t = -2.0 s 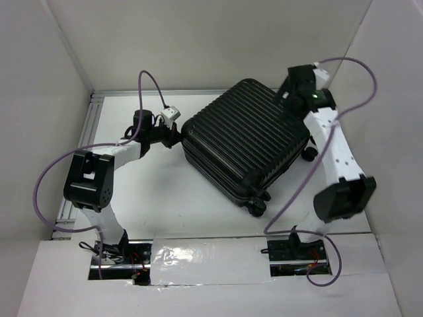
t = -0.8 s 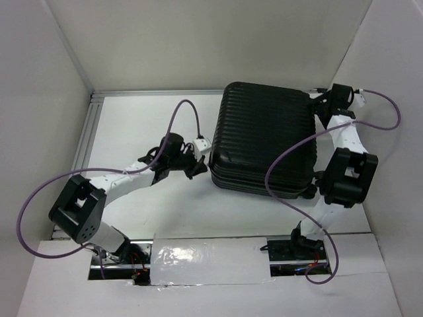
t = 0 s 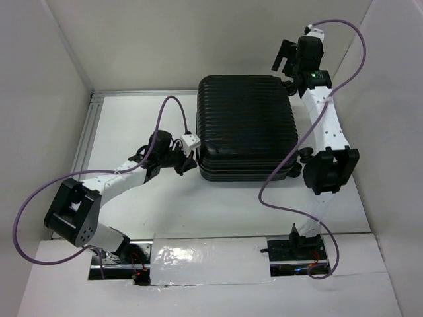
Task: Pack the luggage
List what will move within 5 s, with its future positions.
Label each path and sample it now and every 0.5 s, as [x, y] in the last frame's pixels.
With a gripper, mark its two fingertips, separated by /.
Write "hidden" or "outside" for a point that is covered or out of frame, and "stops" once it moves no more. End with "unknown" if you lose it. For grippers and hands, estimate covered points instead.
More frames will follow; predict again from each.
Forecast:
black ribbed hard-shell suitcase: [248, 129] [246, 136] [244, 137] [243, 137] [242, 135] [246, 138] [259, 151] [256, 156] [256, 159] [256, 161] [257, 171]
robot's left gripper: [197, 165]/[197, 165] [205, 180]/[205, 180] [199, 176]/[199, 176] [192, 158]/[192, 158] [190, 129]/[190, 129] [196, 129]/[196, 129] [216, 182]/[216, 182] [199, 171]/[199, 171] [200, 172]/[200, 172] [199, 173]/[199, 173] [189, 168]/[189, 168]
robot's right gripper: [277, 63]/[299, 70] [230, 67]/[251, 67] [214, 75]/[233, 71] [204, 81]/[220, 74] [202, 87]/[217, 80] [245, 67]/[266, 72] [283, 91]/[304, 101] [265, 102]/[288, 106] [227, 68]/[249, 66] [203, 105]/[221, 96] [200, 119]/[216, 106]

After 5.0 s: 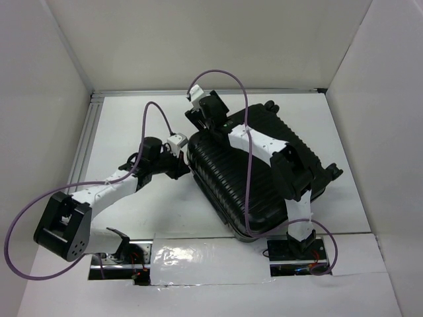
black ribbed hard-shell suitcase: [257, 171] [257, 169] [256, 168] [255, 167] [255, 166] [253, 165] [254, 156] [260, 150] [260, 151] [259, 150] [256, 151]
robot's left gripper: [189, 168]/[189, 168] [188, 153]/[188, 153] [188, 147]/[188, 147] [189, 144]/[189, 144] [189, 143]/[189, 143] [188, 143]/[188, 143] [185, 148]/[185, 148] [197, 175]/[197, 175] [197, 177]/[197, 177] [196, 178]/[196, 178] [193, 170]/[193, 170]
robot's right gripper: [200, 119]/[216, 106] [198, 117]/[216, 105] [256, 72]/[280, 77] [303, 125]/[321, 146] [318, 155]/[328, 179] [318, 164]/[326, 183] [319, 141]/[328, 150] [297, 79]/[317, 87] [237, 82]/[258, 82] [217, 91]/[235, 88] [209, 93]/[226, 88]

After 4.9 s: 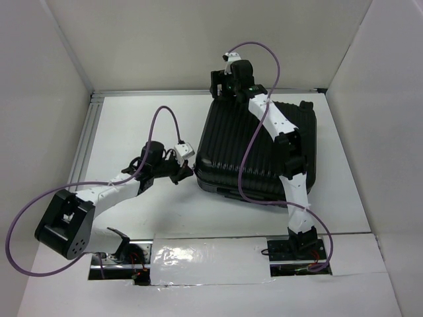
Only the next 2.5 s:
robot's left gripper: [193, 172]/[193, 172] [195, 162]/[195, 162] [196, 158]/[196, 158] [193, 150]/[198, 155] [168, 111]/[186, 120] [147, 114]/[166, 115]
robot's right gripper: [209, 93]/[227, 88] [209, 93]/[226, 89] [210, 92]/[228, 88] [214, 85]/[233, 82] [263, 56]/[288, 58] [285, 113]/[312, 116]

